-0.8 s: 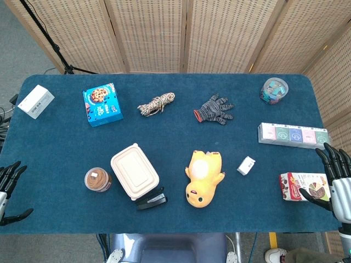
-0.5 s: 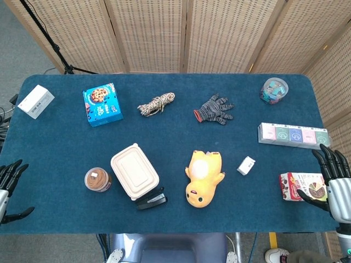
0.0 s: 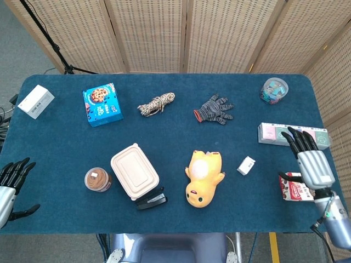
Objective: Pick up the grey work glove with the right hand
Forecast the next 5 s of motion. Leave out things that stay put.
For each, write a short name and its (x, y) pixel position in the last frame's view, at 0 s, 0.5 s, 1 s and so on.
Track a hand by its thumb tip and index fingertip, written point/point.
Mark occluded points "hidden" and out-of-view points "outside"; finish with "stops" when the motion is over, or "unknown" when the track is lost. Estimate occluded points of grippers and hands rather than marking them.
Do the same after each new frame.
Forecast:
grey work glove with red cuff: (214, 110) (214, 110) (214, 110) (214, 110) (212, 112) (207, 119) (204, 125) (203, 125) (203, 125) (205, 123) (201, 125)
left robot hand: (40, 205)/(36, 163) (41, 200)/(37, 159) (42, 197)/(37, 155) (40, 195)/(34, 154) (40, 196)/(33, 154) (40, 197)/(35, 155) (40, 197)/(34, 155) (39, 196)/(33, 155) (40, 196)/(35, 155) (44, 195)/(41, 153) (63, 189)/(68, 147)
right robot hand: (279, 173)/(281, 132) (253, 146)/(253, 109) (228, 130)/(228, 96) (213, 131)/(214, 100) (208, 136)/(208, 109) (204, 140)/(200, 118) (205, 144)/(196, 120) (206, 141)/(194, 115) (206, 134)/(198, 117) (207, 131)/(202, 120) (203, 133)/(197, 123)

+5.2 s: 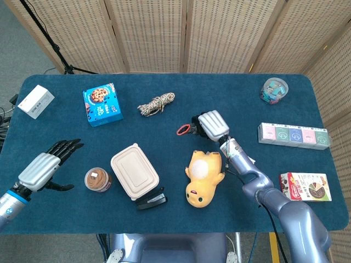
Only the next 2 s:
grey work glove with red cuff: (197, 127) (187, 131) (183, 133) (178, 139) (175, 139)
left robot hand: (74, 186)/(84, 144) (100, 191)/(117, 148) (122, 194)/(142, 151) (133, 186)/(151, 144) (141, 187)/(159, 146)
right robot hand: (200, 135)/(194, 125) (191, 140)/(185, 130) (187, 142)/(181, 131) (182, 148)/(176, 137) (179, 148)/(173, 137)

